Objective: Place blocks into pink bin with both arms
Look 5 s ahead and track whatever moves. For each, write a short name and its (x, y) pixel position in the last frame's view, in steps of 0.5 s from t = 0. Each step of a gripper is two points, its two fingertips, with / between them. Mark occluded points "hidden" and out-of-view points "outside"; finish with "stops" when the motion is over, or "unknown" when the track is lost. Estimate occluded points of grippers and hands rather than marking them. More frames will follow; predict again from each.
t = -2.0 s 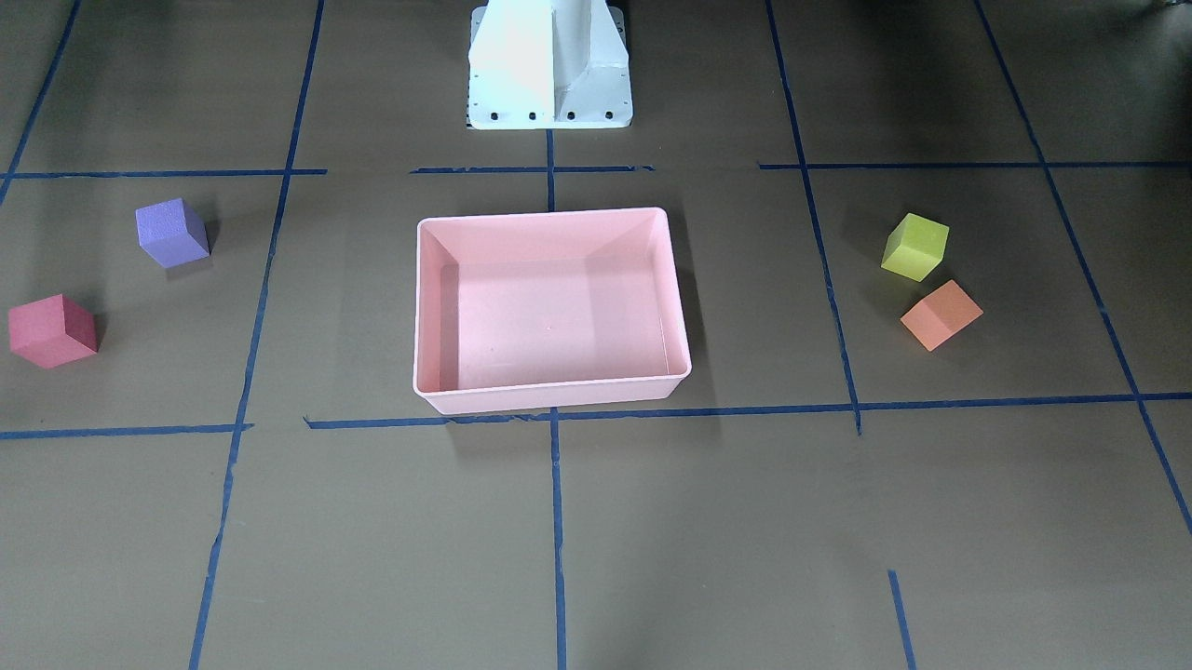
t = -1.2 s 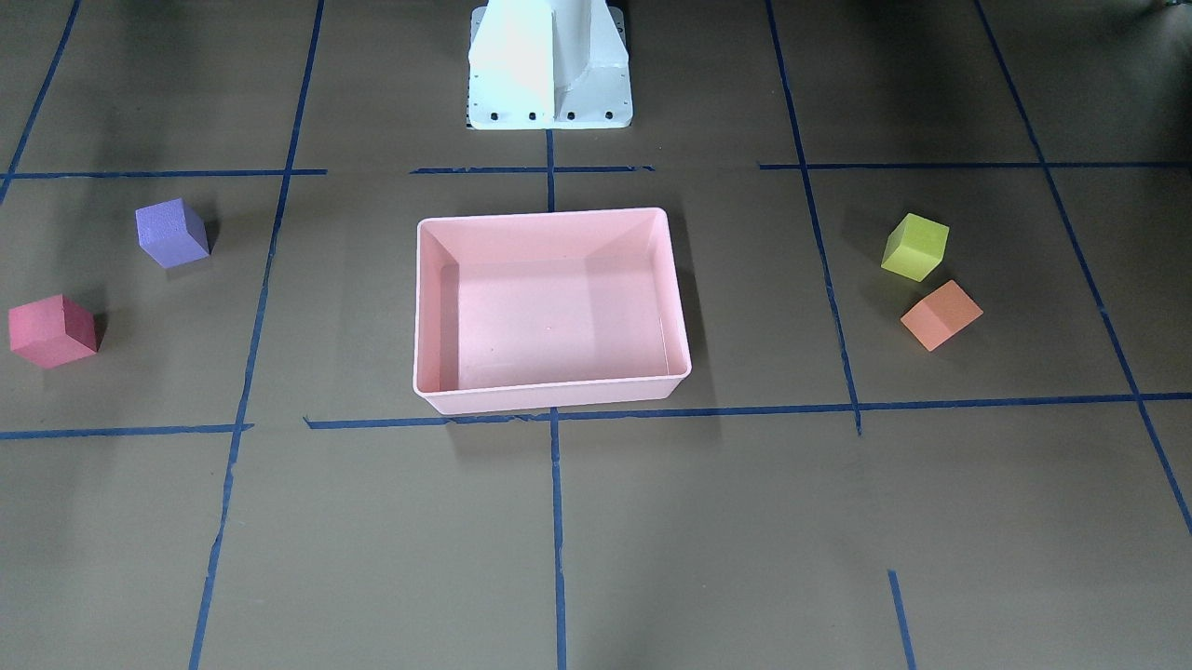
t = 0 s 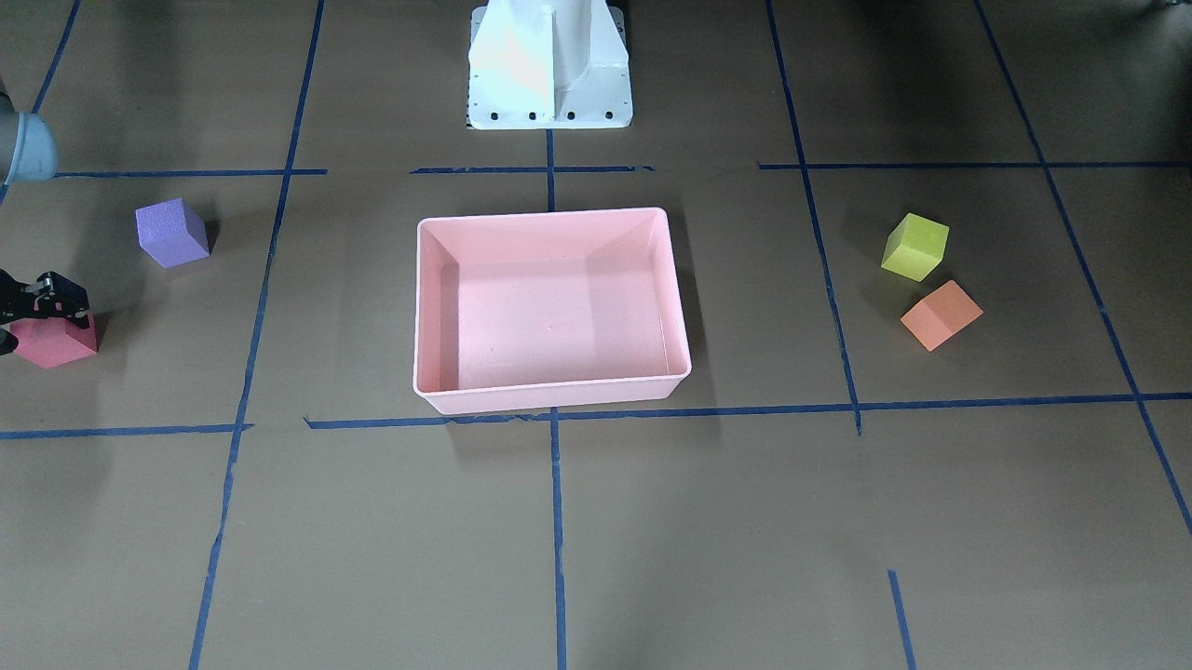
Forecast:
red block: (52, 331) (94, 329) (135, 328) (364, 290) (459, 309) (549, 330) stops
robot's left gripper: outside outside outside outside outside outside/(1131, 232) (1106, 278)/(1038, 263) (1051, 282)/(991, 287) (1003, 278)/(956, 304) (978, 291)/(932, 319) (967, 302)/(922, 329)
robot's right gripper: (83, 324)/(10, 347) (91, 328)/(41, 345) (168, 319)/(114, 333) (397, 286)/(344, 292) (545, 266)/(492, 265) (539, 284)/(464, 283) (390, 326)/(305, 337) (229, 353)/(134, 375) (97, 363)/outside (48, 357)/outside (45, 356)/outside

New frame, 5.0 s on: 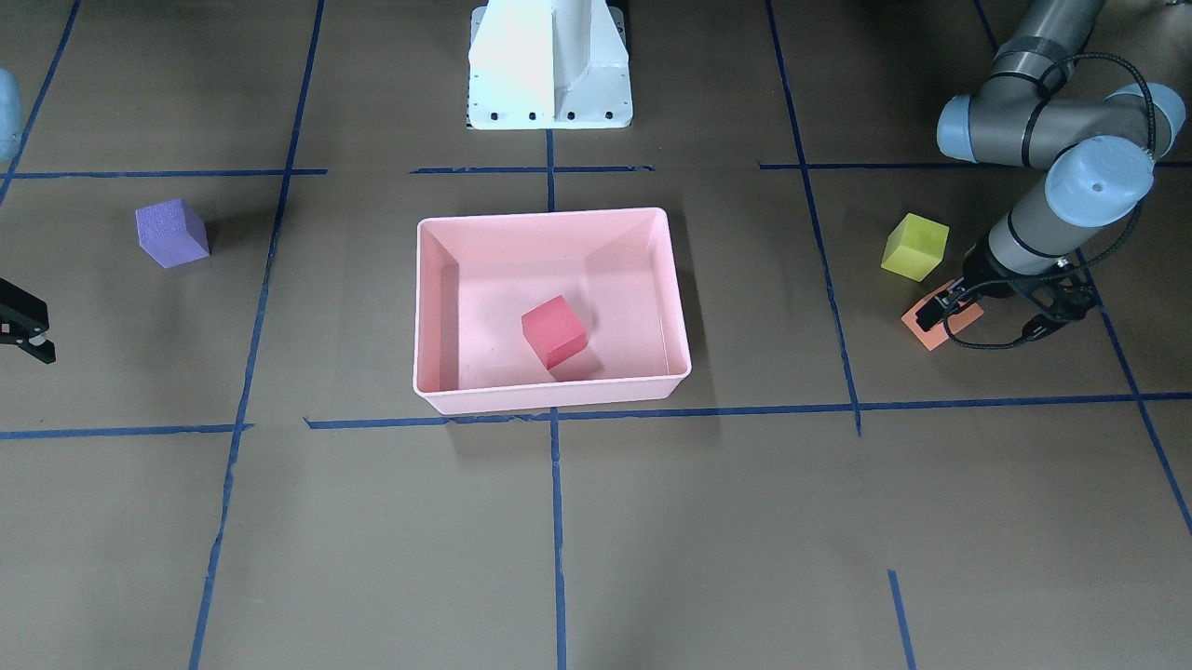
orange block: (941, 314) (875, 308) (810, 301) (745, 294) (667, 283) (589, 272) (559, 268) stops
purple block: (171, 233) (171, 233) (171, 233) (171, 233) (171, 233) (171, 233) (171, 233) (174, 232) (182, 227) (258, 226) (340, 224)
robot's left gripper: (964, 302)/(922, 328) (943, 309)/(913, 326) (893, 318)/(862, 333) (765, 290)/(727, 304) (645, 243)/(587, 257) (636, 232)/(567, 247) (639, 233)/(570, 249) (645, 236)/(576, 251) (670, 233)/(600, 244) (785, 225)/(713, 219) (924, 217)/(850, 200)
robot's right gripper: (45, 356)/outside (35, 350)/outside (17, 320)/outside (19, 274)/outside (68, 227)/outside (159, 218)/(86, 240) (197, 213)/(131, 230) (200, 222)/(135, 237) (209, 220)/(165, 232) (240, 231)/(194, 243) (338, 223)/(286, 231)

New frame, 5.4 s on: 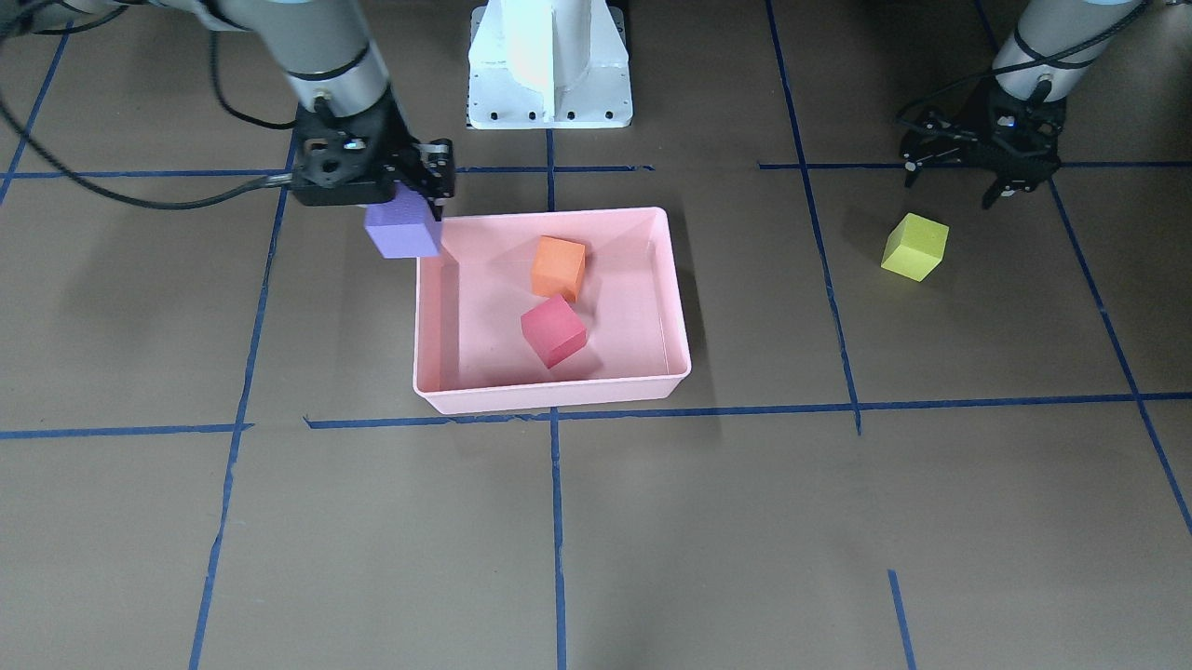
purple block: (402, 223) (450, 260) (482, 285) stops
yellow block: (915, 246) (915, 246) (915, 246) (915, 246) (908, 243) (899, 239) (864, 237) (762, 239) (676, 251) (635, 292) (603, 324)
robot's left gripper: (978, 207)/(907, 188) (990, 200)/(922, 182) (970, 230)/(906, 211) (947, 241)/(888, 222) (940, 253)/(882, 234) (922, 258)/(877, 243) (898, 246)/(863, 235) (820, 249)/(779, 242) (669, 244)/(624, 244) (701, 244)/(628, 239) (851, 286)/(775, 268)
robot's right gripper: (436, 217)/(385, 218) (507, 224)/(436, 217) (455, 241)/(378, 242) (407, 246)/(327, 251) (398, 248)/(319, 253) (392, 250)/(312, 257) (328, 265)/(244, 279) (159, 276)/(67, 301) (14, 251)/outside outside outside

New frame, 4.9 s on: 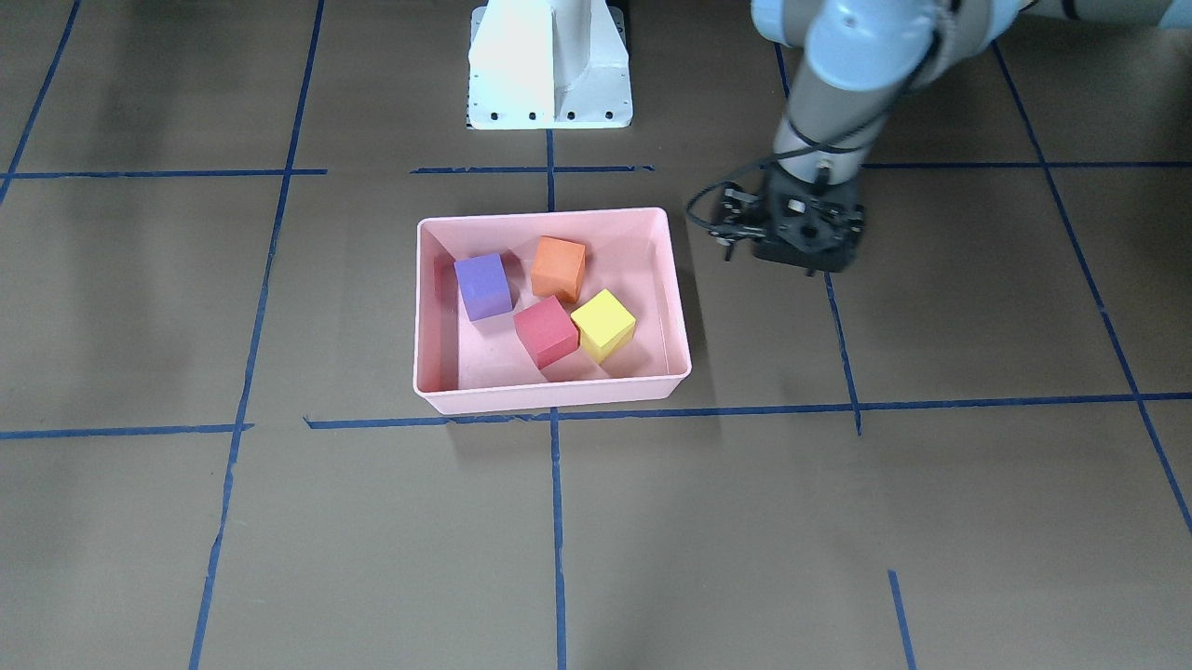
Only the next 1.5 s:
robot's left gripper: (804, 275)/(729, 261) (1068, 290)/(988, 271) outside/(1173, 214) outside/(1181, 195)

